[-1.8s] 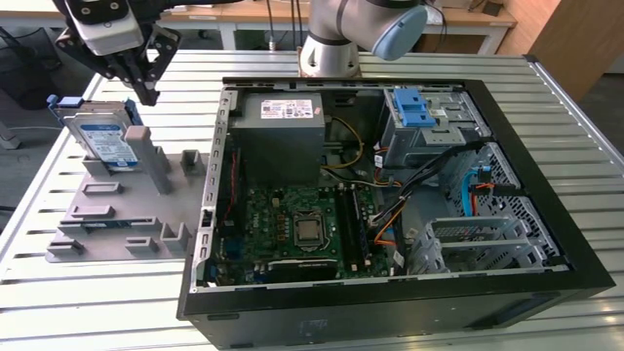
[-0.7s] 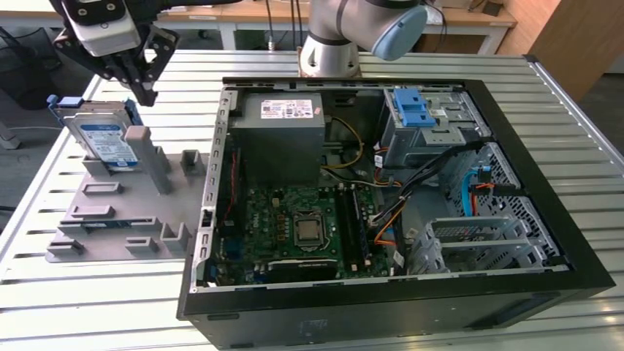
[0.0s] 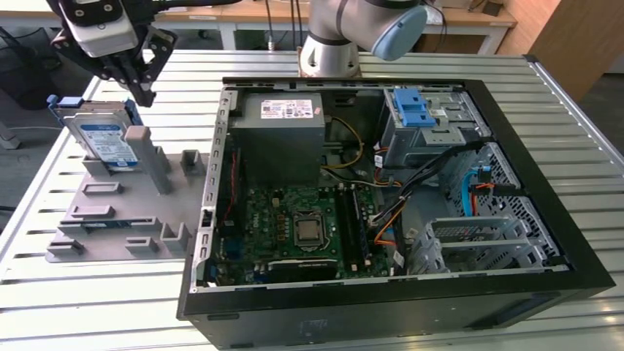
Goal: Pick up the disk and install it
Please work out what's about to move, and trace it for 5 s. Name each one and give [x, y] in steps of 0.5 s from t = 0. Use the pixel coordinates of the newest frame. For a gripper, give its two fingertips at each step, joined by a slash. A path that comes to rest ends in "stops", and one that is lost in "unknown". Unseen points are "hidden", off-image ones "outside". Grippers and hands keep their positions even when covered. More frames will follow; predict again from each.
gripper: [150, 106]/[150, 106] [148, 107]/[148, 107] [141, 105]/[140, 105] [130, 103]/[130, 103] [124, 103]/[124, 103] [124, 103]/[124, 103] [123, 103]/[123, 103] [120, 103]/[119, 103] [102, 103]/[101, 103] [96, 102]/[96, 102] [96, 103]/[96, 103]

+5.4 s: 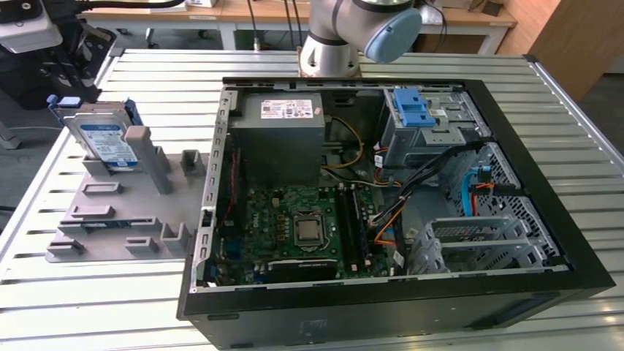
gripper: [95, 103]/[95, 103] [93, 103]/[93, 103] [91, 103]/[90, 103] [89, 103]/[88, 103] [88, 103]/[88, 103] [86, 103]/[86, 103] [80, 103]/[80, 103] [77, 103]/[77, 103] [74, 103]/[74, 103] [72, 102]/[71, 102] [68, 101]/[68, 101]

